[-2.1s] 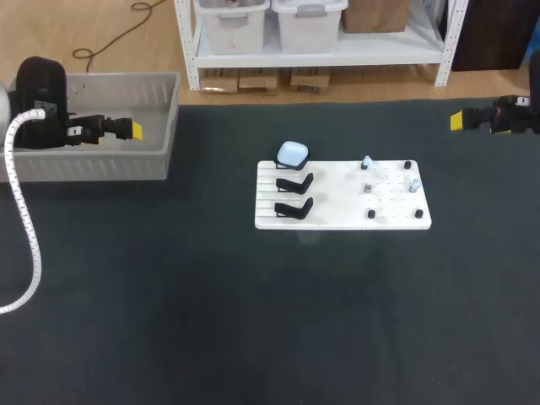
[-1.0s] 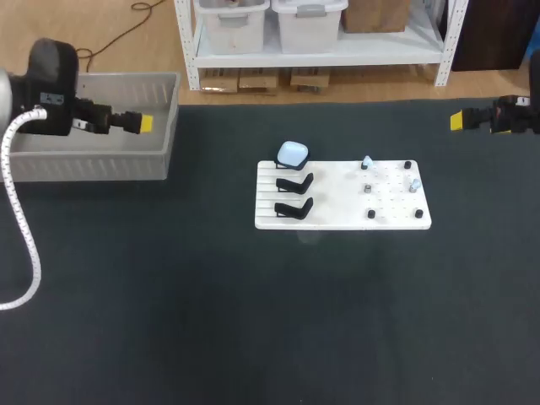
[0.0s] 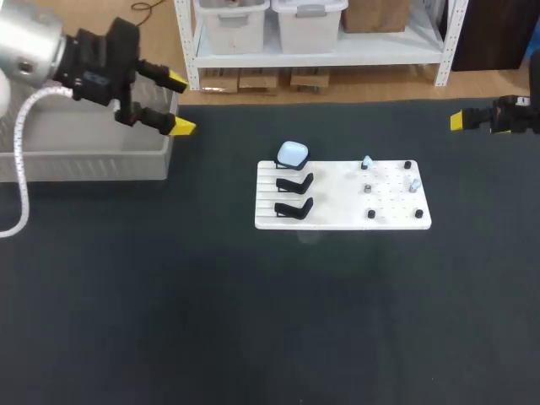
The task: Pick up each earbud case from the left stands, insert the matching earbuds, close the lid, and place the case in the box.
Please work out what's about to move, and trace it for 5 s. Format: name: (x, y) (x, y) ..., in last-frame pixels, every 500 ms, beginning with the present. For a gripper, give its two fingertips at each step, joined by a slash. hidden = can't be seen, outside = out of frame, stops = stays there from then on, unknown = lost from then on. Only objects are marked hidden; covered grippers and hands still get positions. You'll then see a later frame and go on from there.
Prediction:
light blue earbud case: (293, 154) (293, 154) (293, 154) (293, 154) (293, 154) (293, 154) (293, 154) (293, 154) (293, 154) (292, 151) (288, 137)
robot's left gripper: (187, 90)/(191, 127) (216, 114)/(213, 148) (239, 121)/(235, 155) (258, 134)/(254, 159) (270, 140)/(268, 163) (277, 144)/(275, 164) (283, 146)/(283, 163) (288, 150)/(287, 165) (288, 149)/(288, 163) (290, 150)/(290, 163) (290, 149)/(290, 158)

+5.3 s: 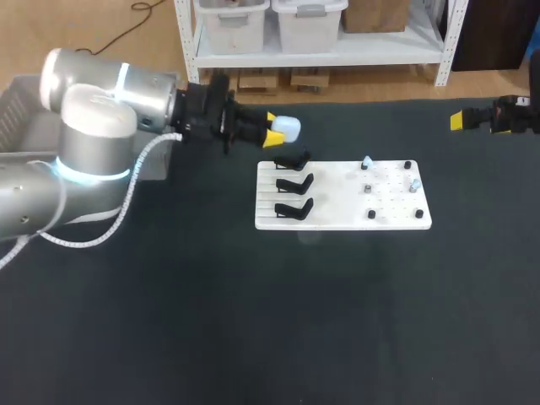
light blue earbud case: (285, 129) (273, 109) (269, 111) (271, 111) (274, 118) (278, 129) stops
robot's left gripper: (284, 128)/(283, 137) (273, 107)/(272, 116) (268, 109)/(268, 118) (270, 108)/(270, 117) (273, 117)/(273, 126) (277, 128)/(277, 138) stops
robot's right gripper: (454, 126)/(491, 128) (454, 126)/(491, 128) (454, 126)/(491, 128) (448, 129)/(485, 128) (398, 136)/(436, 125) (362, 150)/(401, 133) (337, 159)/(375, 139) (301, 148)/(338, 129) (287, 142)/(325, 128) stops

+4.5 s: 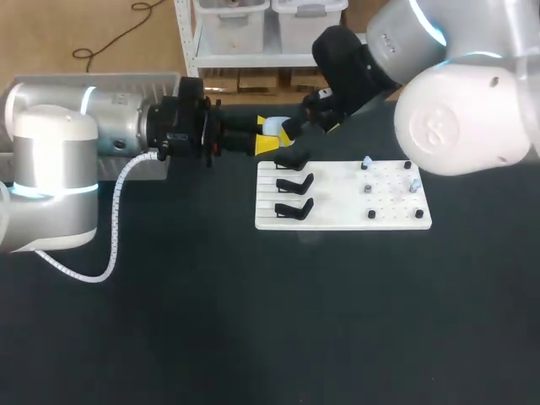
robot's right gripper: (286, 141)/(323, 129) (285, 139)/(323, 127) (284, 125)/(323, 114) (318, 111)/(358, 94) (385, 147)/(430, 123) (398, 182)/(441, 157) (403, 195)/(442, 173) (409, 191)/(431, 179) (410, 189)/(429, 179) (411, 190)/(427, 181) (413, 191)/(424, 185)

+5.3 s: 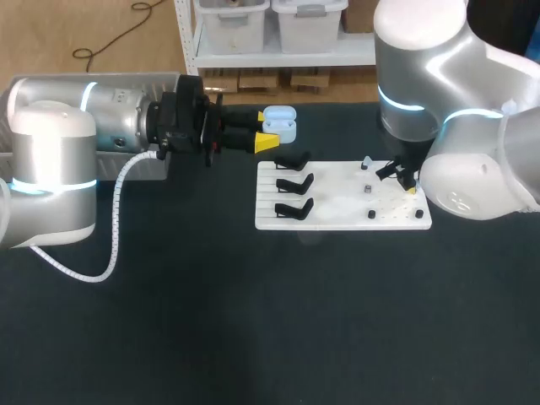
light blue earbud case: (279, 126) (279, 126) (279, 126) (279, 126) (281, 127) (287, 133) (292, 139) (292, 139) (291, 140) stops
light blue earbud: (415, 185) (414, 179) (404, 165) (387, 155) (377, 153) (363, 143) (349, 133) (339, 131) (317, 131) (307, 130) (298, 130)
robot's left gripper: (279, 127)/(278, 137) (279, 127)/(278, 137) (279, 127)/(278, 137) (279, 127)/(278, 137) (281, 128)/(280, 139) (288, 134)/(286, 145) (292, 141)/(290, 152) (292, 141)/(290, 152) (291, 143)/(289, 154) stops
robot's right gripper: (415, 190)/(423, 185) (414, 187)/(422, 183) (400, 172)/(410, 168) (379, 160)/(390, 157) (376, 159)/(387, 157) (351, 144)/(363, 144) (344, 135)/(355, 135) (334, 132)/(346, 133) (315, 133)/(326, 135) (305, 134)/(316, 136) (296, 132)/(306, 134)

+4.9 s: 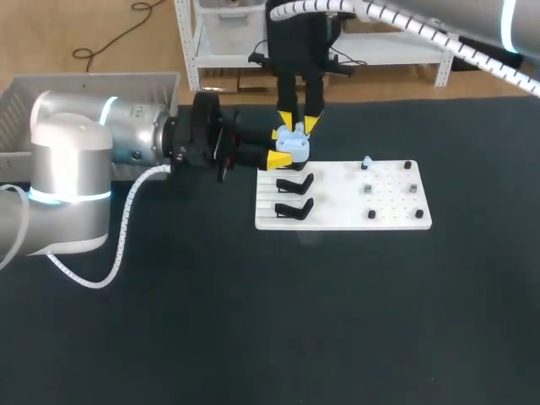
light blue earbud: (300, 130) (294, 133) (291, 133) (292, 132) (294, 133) (293, 136) (294, 136) (296, 138) (299, 142) stops
robot's right gripper: (297, 131)/(308, 133) (297, 134)/(307, 136) (291, 133)/(300, 135) (287, 130)/(296, 133) (295, 136)/(303, 139) (292, 137)/(300, 141) (293, 137)/(302, 140) (296, 139)/(304, 142) (282, 129)/(311, 139) (330, 99)/(359, 108) (362, 108)/(396, 112)

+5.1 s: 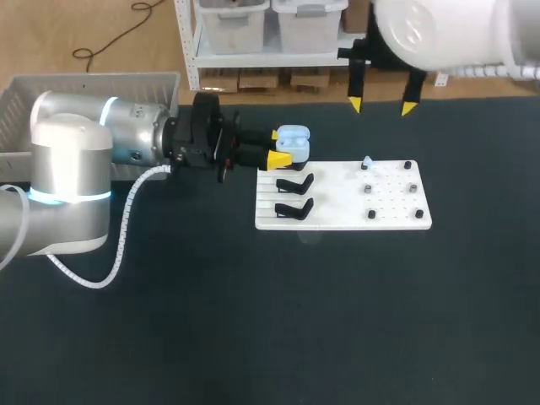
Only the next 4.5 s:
robot's right gripper: (363, 110)/(401, 113) (359, 107)/(411, 121) (360, 107)/(412, 120) (364, 118)/(416, 125) (367, 132)/(416, 140) (364, 144)/(394, 150) (356, 152)/(384, 158) (360, 159)/(382, 164) (361, 161)/(379, 166) (362, 164)/(377, 167)

